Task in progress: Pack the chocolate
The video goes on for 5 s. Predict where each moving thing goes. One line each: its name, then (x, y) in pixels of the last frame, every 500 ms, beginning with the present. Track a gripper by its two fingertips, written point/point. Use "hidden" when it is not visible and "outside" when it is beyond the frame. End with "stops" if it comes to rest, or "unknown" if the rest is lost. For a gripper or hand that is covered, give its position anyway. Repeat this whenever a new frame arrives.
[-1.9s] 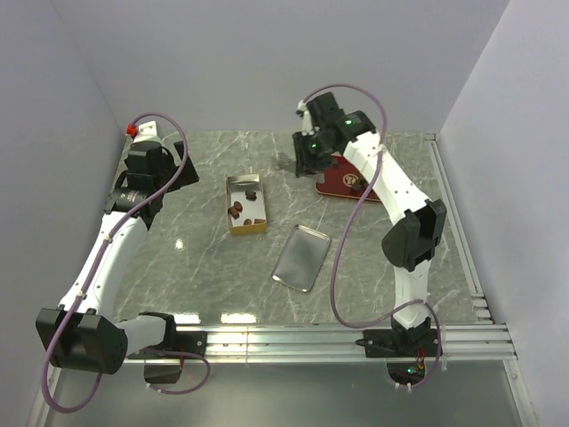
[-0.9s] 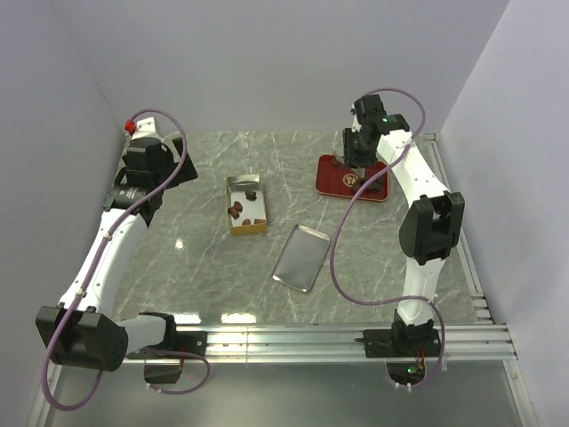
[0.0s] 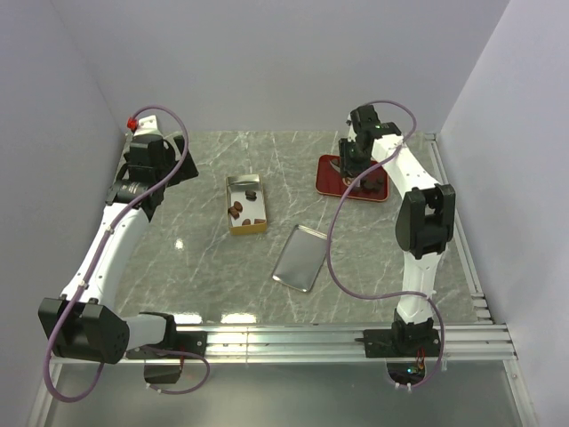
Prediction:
metal tongs: (346, 173) (344, 176) (347, 172) (334, 171) (283, 188) (269, 199) (300, 191) (342, 178) (367, 173) (372, 176) (372, 179)
small brown chocolate: hidden hidden hidden (320, 157) (258, 176) (250, 213) (252, 222) stops
robot's right gripper: (342, 177)/(353, 177) (342, 181)/(351, 181) (345, 182)/(351, 182) (337, 177)/(344, 177) (279, 197)/(285, 195) (273, 208)/(281, 205) (275, 203)/(283, 201) (334, 169)/(343, 169) (363, 177)/(372, 178) (367, 182)/(378, 183) (365, 182)/(375, 183)

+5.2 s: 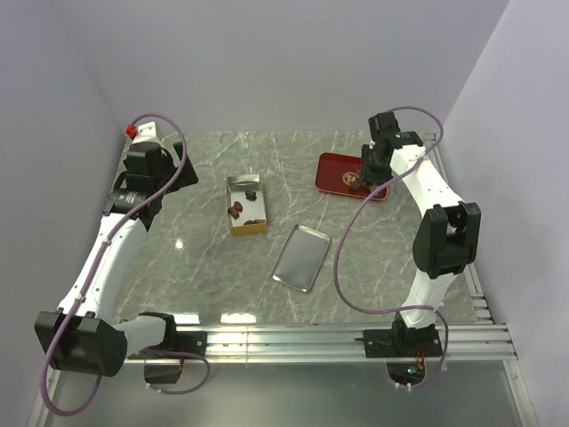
metal tongs: (372, 180) (372, 181) (369, 175) (296, 164) (268, 180) (265, 183) (284, 179) (354, 170) (366, 181) (366, 185) (366, 189)
dark rectangular chocolate: (364, 183) (364, 183) (361, 169) (279, 156) (249, 172) (252, 188) (257, 199) stops
robot's right gripper: (364, 184)/(375, 185) (364, 187)/(374, 188) (364, 184)/(372, 185) (304, 172)/(311, 170) (267, 187)/(274, 185) (265, 191)/(275, 188) (279, 186)/(289, 183) (353, 176)/(363, 176) (358, 189)/(368, 190) (358, 197)/(369, 198) (357, 195)/(369, 197)

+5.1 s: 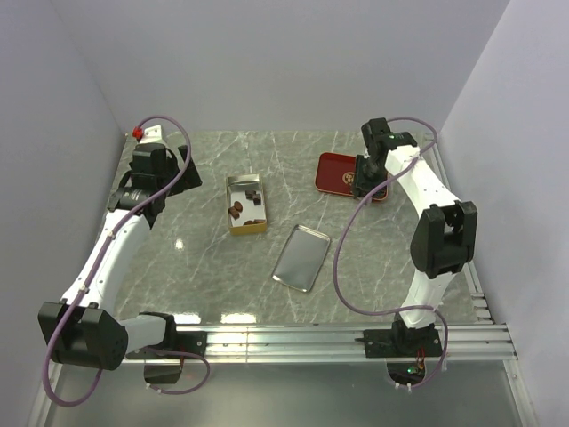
metal tongs: (366, 189) (347, 184) (326, 176) (288, 176) (271, 190) (269, 192) (321, 182) (368, 176) (377, 181) (376, 185) (376, 187)
brown oval chocolate: hidden hidden hidden (273, 170) (250, 187) (246, 196) stops
robot's right gripper: (356, 197)/(367, 199) (358, 193)/(366, 194) (353, 166)/(360, 167) (289, 181)/(295, 181) (271, 200)/(279, 198) (271, 201)/(281, 198) (310, 176)/(320, 176) (361, 183)/(372, 184) (371, 188)/(382, 190) (368, 192)/(379, 194) (368, 194)/(379, 196)

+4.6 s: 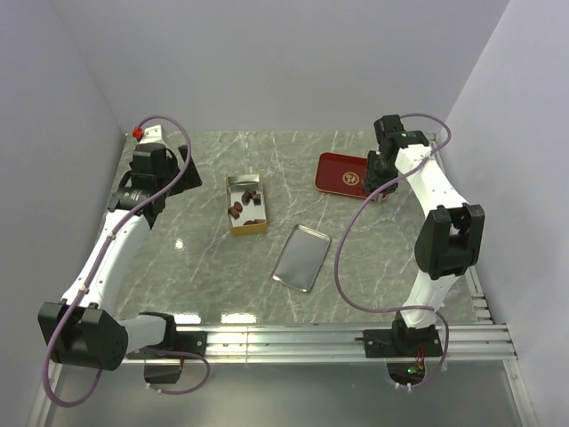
metal tongs: (376, 186) (376, 187) (378, 186) (376, 186) (355, 176) (284, 182) (266, 193) (267, 199) (327, 177) (373, 171) (385, 180)
dark rounded chocolate: hidden hidden hidden hidden (338, 165) (265, 177) (247, 198) (251, 211) stops
robot's right gripper: (368, 193)/(379, 195) (369, 194)/(380, 196) (371, 195)/(381, 197) (370, 195)/(378, 197) (357, 178)/(364, 179) (280, 183)/(287, 181) (269, 206)/(276, 204) (269, 208)/(280, 203) (301, 180)/(311, 178) (367, 181)/(377, 182) (382, 191)/(392, 192)

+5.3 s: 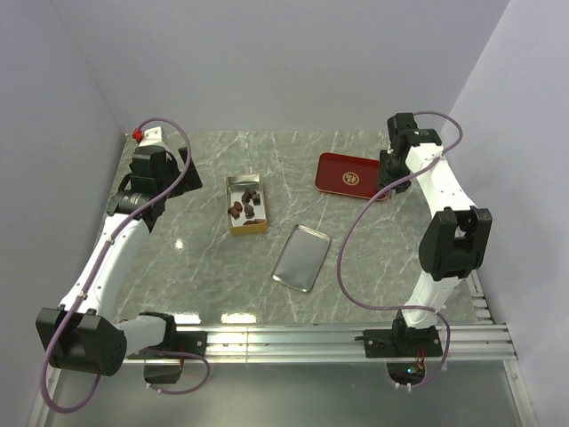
metal tongs: (389, 183) (389, 183) (389, 184) (387, 190) (384, 177) (331, 169) (284, 184) (269, 199) (273, 194) (312, 175) (371, 158)
dark chocolate piece: hidden hidden hidden hidden (376, 165) (317, 162) (264, 180) (247, 206) (248, 216) stops
robot's right gripper: (382, 193)/(392, 194) (382, 192)/(392, 194) (383, 193)/(393, 194) (381, 199)/(389, 200) (382, 183)/(389, 184) (341, 179)/(348, 179) (273, 193)/(279, 192) (270, 207)/(279, 204) (271, 206)/(280, 203) (309, 177)/(319, 177) (368, 168)/(377, 170)

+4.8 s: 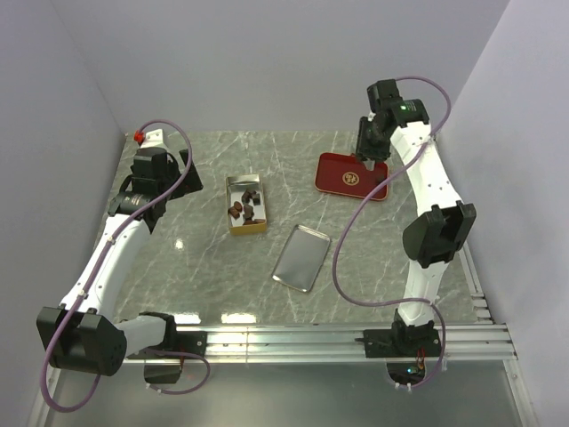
metal tongs: (364, 155) (384, 164) (382, 171) (383, 173) (384, 175) (384, 176) (384, 173) (374, 170) (302, 168) (278, 186) (269, 193)
brown chocolate piece: (380, 181) (380, 181) (380, 181) (380, 181) hidden hidden hidden (367, 165) (286, 160) (260, 184) (252, 206)
robot's right gripper: (357, 161)/(367, 163) (378, 173)/(387, 176) (377, 181)/(386, 183) (377, 182)/(387, 185) (378, 185)/(388, 188) (378, 184)/(387, 187) (378, 180)/(384, 182) (370, 177)/(376, 178) (304, 173)/(310, 173) (269, 202)/(275, 200) (268, 202)/(277, 200)

